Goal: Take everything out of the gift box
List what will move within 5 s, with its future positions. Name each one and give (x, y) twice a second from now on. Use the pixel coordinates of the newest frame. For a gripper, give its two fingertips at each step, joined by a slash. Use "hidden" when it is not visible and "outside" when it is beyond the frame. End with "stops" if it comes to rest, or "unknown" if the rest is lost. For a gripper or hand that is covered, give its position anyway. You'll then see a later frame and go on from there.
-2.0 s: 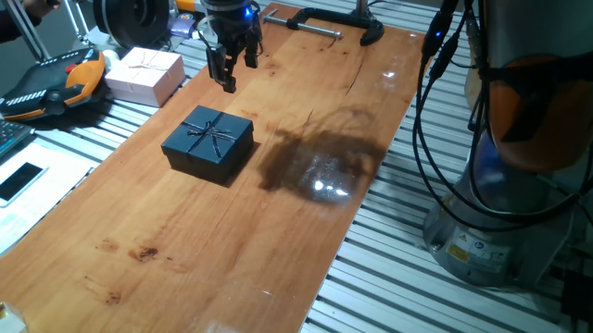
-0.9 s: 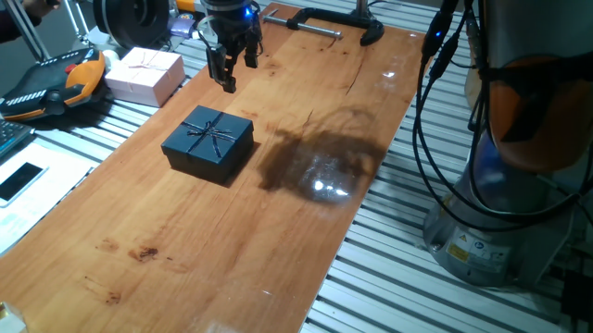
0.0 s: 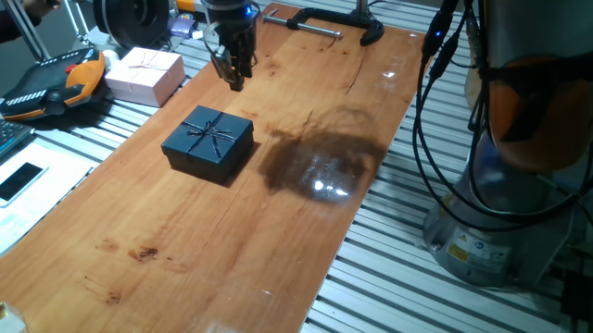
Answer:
gripper: (236, 88)/(246, 76) (238, 85)/(238, 85) (231, 93)/(231, 93) (225, 100)/(225, 100) (223, 103)/(223, 103) (217, 104)/(217, 104) (211, 105)/(211, 105) (211, 105)/(211, 105) (211, 105)/(211, 105) (207, 110)/(209, 106) (202, 122)/(209, 110)

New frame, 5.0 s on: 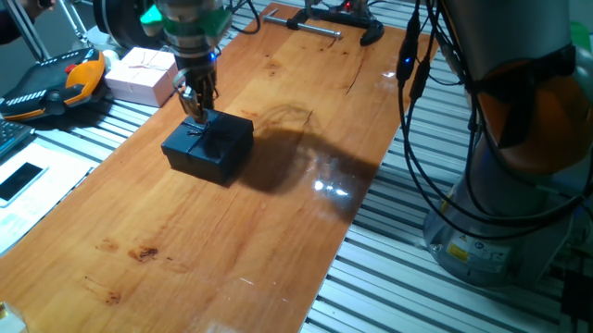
dark gift box lid with ribbon: (208, 137) (208, 137) (208, 137) (208, 137) (208, 137) (208, 137) (208, 137) (205, 132) (203, 129) (195, 128) (184, 143)
gripper: (202, 123)/(209, 111) (202, 131)/(210, 119) (202, 134)/(210, 122) (202, 140)/(211, 127) (204, 138)/(210, 129) (207, 135)/(210, 130) (209, 132)/(209, 132) (207, 128)/(207, 127) (202, 121)/(203, 120) (193, 121)/(194, 120) (186, 133)/(187, 132)

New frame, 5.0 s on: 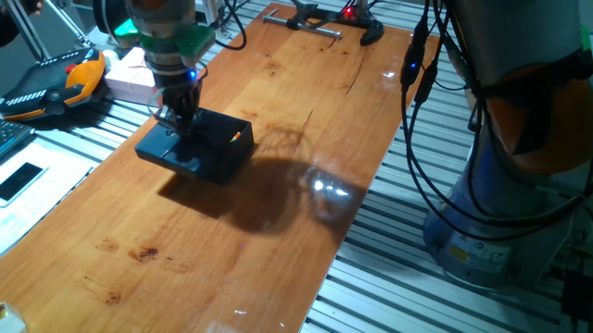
dark gift box lid with ribbon: (184, 143) (179, 154) (179, 154) (176, 159) (166, 176) (165, 188) (166, 195) (169, 203) (171, 207) stops
gripper: (186, 133)/(187, 132) (182, 143)/(183, 142) (182, 143)/(183, 142) (180, 145)/(181, 145) (167, 163)/(167, 162) (164, 175)/(165, 174) (165, 184)/(166, 184) (169, 190)/(169, 190) (170, 197)/(172, 195) (164, 200)/(174, 189) (161, 186)/(173, 174)

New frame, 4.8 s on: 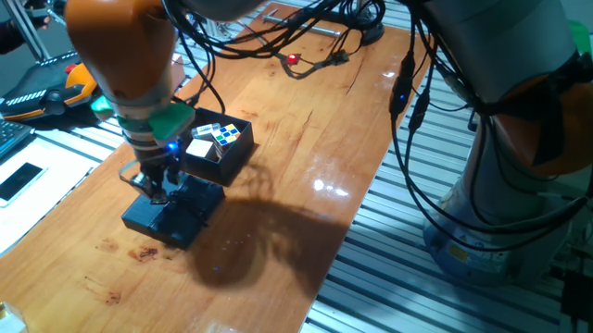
gripper: (161, 195)/(174, 182) (163, 175)/(175, 163) (170, 160)/(180, 149) (179, 148)/(186, 137) (188, 143)/(194, 132) (193, 141)/(198, 130) (194, 140)/(200, 129) (194, 140)/(202, 130) (195, 140)/(203, 129) (208, 137)/(217, 128) (204, 137)/(213, 130)

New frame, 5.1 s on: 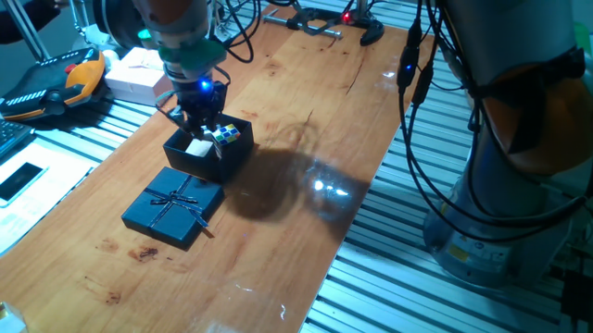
gripper: (203, 136)/(212, 130) (198, 136)/(208, 130) (193, 133)/(203, 129) (193, 133)/(204, 130) (187, 136)/(206, 134) (185, 137)/(205, 138) (184, 139)/(208, 142) (183, 136)/(211, 144) (183, 137)/(213, 147) (182, 141)/(214, 151) (183, 144)/(214, 153)

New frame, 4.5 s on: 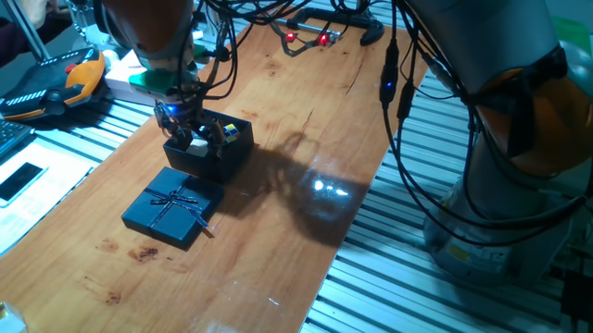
white block: (200, 153) (200, 153) (200, 153) (200, 153) (200, 153) (200, 153) (199, 150) (197, 142) (194, 131) (199, 123) (205, 115)
gripper: (182, 141)/(214, 151) (183, 144)/(214, 153) (183, 145)/(214, 154) (185, 147)/(216, 155) (186, 148)/(217, 155) (191, 150)/(214, 156) (192, 149)/(212, 154) (189, 142)/(211, 146) (186, 127)/(208, 131) (192, 114)/(214, 119) (194, 113)/(216, 118)

